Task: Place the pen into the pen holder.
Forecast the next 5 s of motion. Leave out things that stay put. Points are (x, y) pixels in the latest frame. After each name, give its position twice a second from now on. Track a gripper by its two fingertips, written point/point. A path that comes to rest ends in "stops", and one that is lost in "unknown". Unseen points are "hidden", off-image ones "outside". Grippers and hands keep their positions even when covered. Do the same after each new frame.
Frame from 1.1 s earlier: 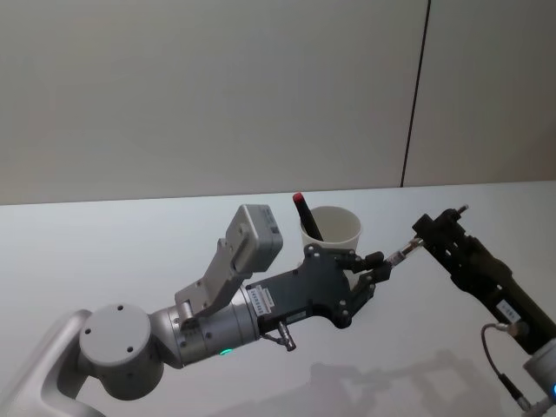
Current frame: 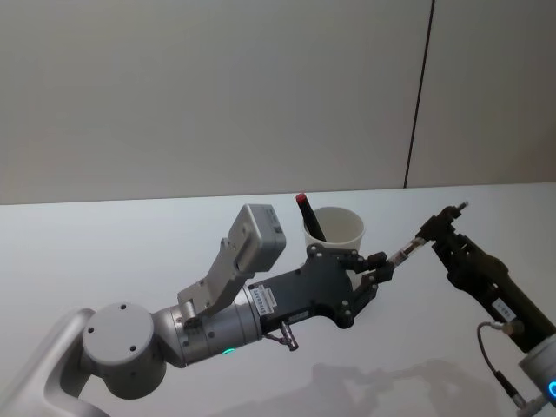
black and clear ballpoint pen: (420, 241) (418, 243) (416, 247) (424, 240) (429, 218) (428, 191) (420, 174) (402, 167) (385, 164) (370, 163) (361, 163)
left gripper: (385, 257)/(393, 271) (381, 251)/(397, 277) (374, 240)/(404, 289) (371, 236)/(407, 295) stops
right gripper: (427, 225)/(447, 211) (426, 224)/(445, 210) (425, 223)/(443, 208) (432, 214)/(450, 199) (435, 193)/(451, 177) (432, 168)/(446, 151) (422, 152)/(434, 135) (404, 147)/(416, 129) (387, 143)/(397, 126) (373, 144)/(383, 127) (364, 143)/(375, 125)

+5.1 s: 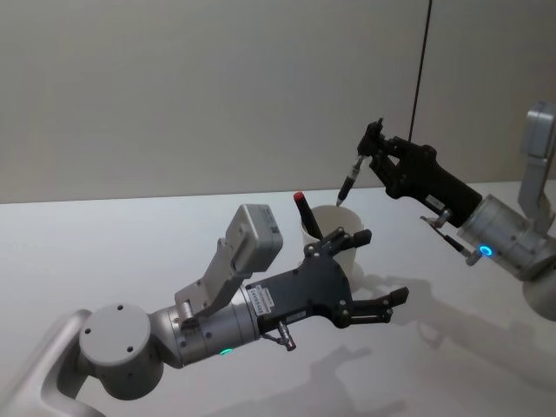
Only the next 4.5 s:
black and clear ballpoint pen: (359, 162) (354, 168) (355, 187) (356, 206) (337, 243) (330, 251) stops
right gripper: (362, 142)/(374, 125) (357, 150)/(368, 132) (359, 156)/(371, 142) (361, 162)/(373, 152) (352, 170)/(375, 152) (347, 175)/(379, 149) (361, 177)/(397, 150) (378, 179)/(414, 152) (385, 180)/(421, 153) (390, 181)/(427, 154)

